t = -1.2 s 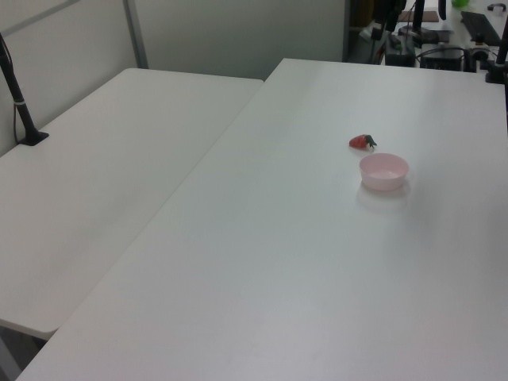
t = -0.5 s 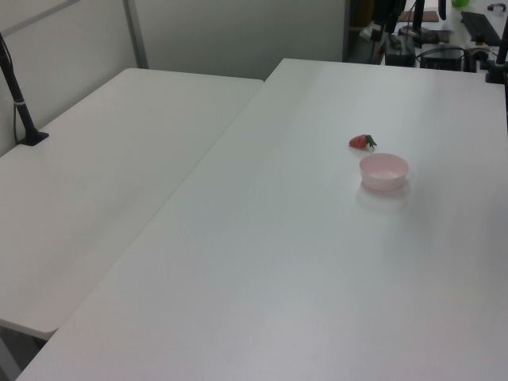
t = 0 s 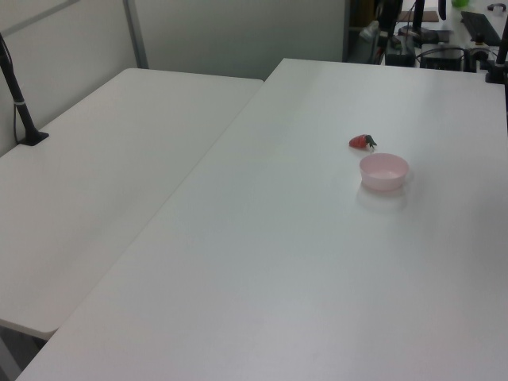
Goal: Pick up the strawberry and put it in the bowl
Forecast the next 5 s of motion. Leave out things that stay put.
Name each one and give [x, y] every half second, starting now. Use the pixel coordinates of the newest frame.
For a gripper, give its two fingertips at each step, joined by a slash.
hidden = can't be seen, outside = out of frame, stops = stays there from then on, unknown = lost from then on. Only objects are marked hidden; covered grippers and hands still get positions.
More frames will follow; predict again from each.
red strawberry: [362, 143] [362, 143] [362, 143] [362, 143] [362, 143] [363, 135] [377, 138] [387, 160] [383, 172] stops
gripper: [388, 36]/[382, 47] [398, 63]/[389, 75] [388, 107]/[373, 120] [378, 122]/[360, 133] [369, 139]/[352, 150] [358, 138]/[350, 143] [380, 130]/[375, 136] [391, 158]/[387, 167] [381, 129]/[369, 146] [401, 56]/[383, 71] [411, 38]/[396, 52]

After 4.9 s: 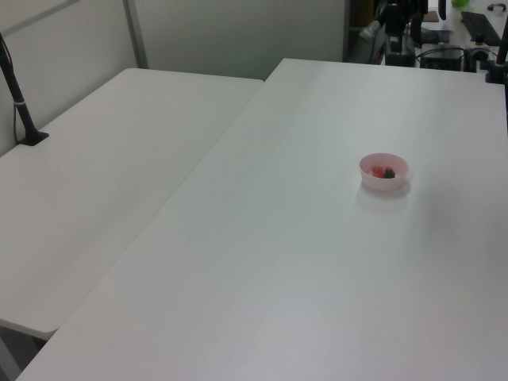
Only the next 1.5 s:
gripper: [415, 38]/[398, 52] [396, 39]/[386, 48] stops

